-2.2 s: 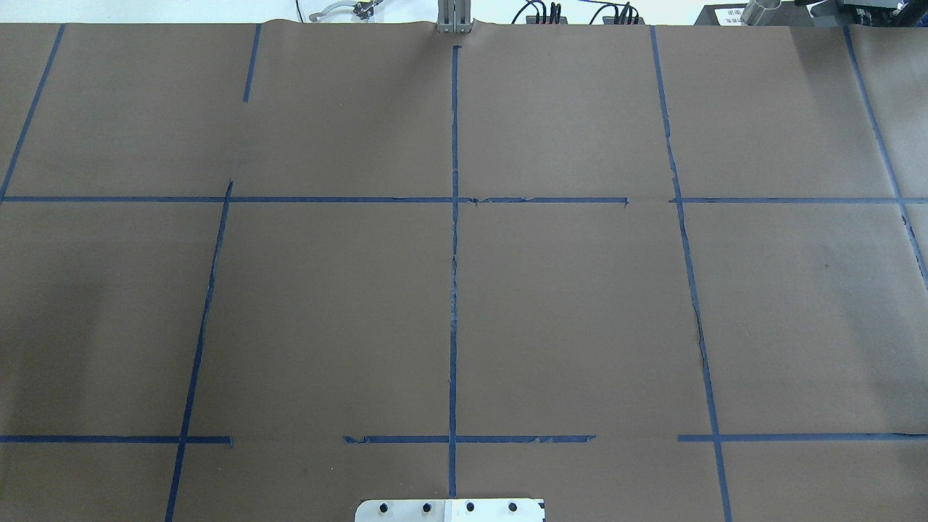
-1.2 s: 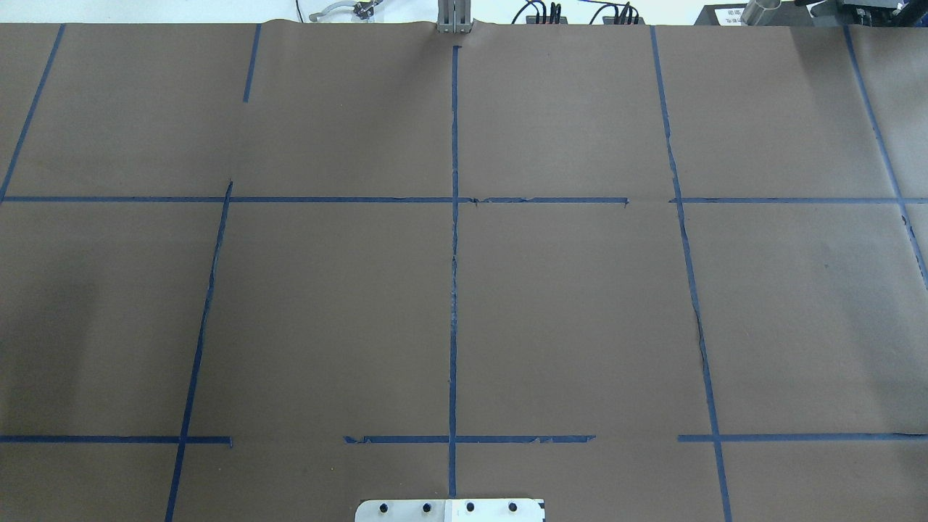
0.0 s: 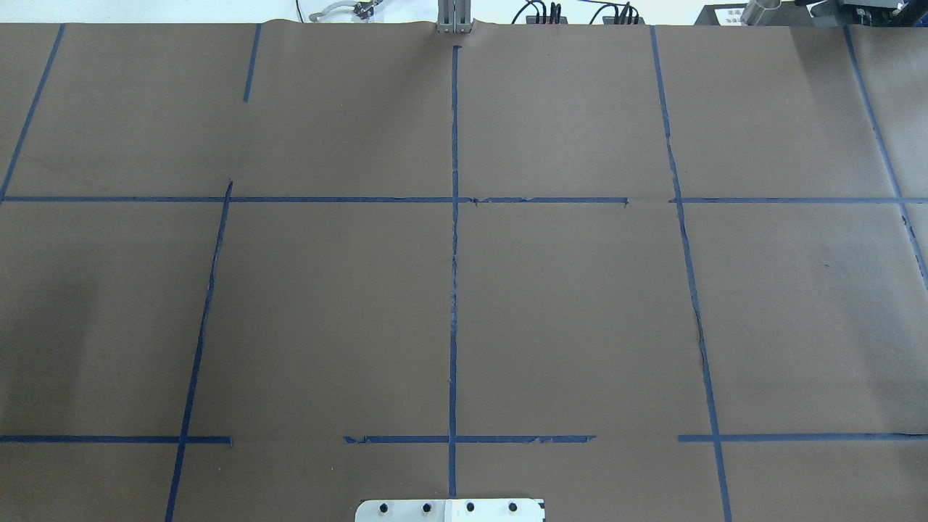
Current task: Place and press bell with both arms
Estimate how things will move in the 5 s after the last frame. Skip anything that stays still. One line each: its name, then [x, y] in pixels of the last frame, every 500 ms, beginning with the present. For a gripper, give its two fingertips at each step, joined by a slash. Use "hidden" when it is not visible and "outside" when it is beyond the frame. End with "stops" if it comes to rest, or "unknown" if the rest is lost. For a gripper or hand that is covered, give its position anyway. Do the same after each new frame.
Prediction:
blue bell with cream base: hidden hidden hidden hidden hidden [190, 184] [297, 200] [416, 205] [453, 224] [455, 234] [454, 235]
robot's left gripper: outside outside outside outside outside/[26, 210] [140, 189]/[179, 190] [281, 213]/[320, 208] [399, 218]/[435, 209] [439, 236]/[473, 227] [440, 245]/[474, 237] [438, 246]/[472, 238]

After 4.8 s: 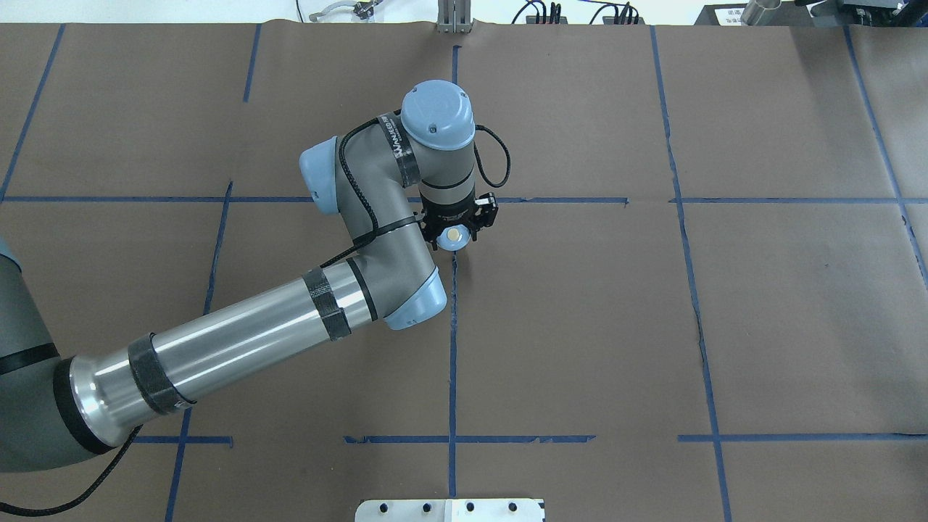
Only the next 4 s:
blue bell with cream base: [454, 235] [454, 235] [454, 235] [454, 235] [457, 238] [504, 263] [491, 257] stops
robot's left gripper: [439, 246]/[473, 238] [438, 247]/[471, 238] [438, 246]/[472, 238] [439, 246]/[473, 238] [437, 246]/[477, 236] [435, 242]/[486, 230] [435, 240]/[486, 228] [437, 238]/[488, 226] [387, 216]/[442, 210]

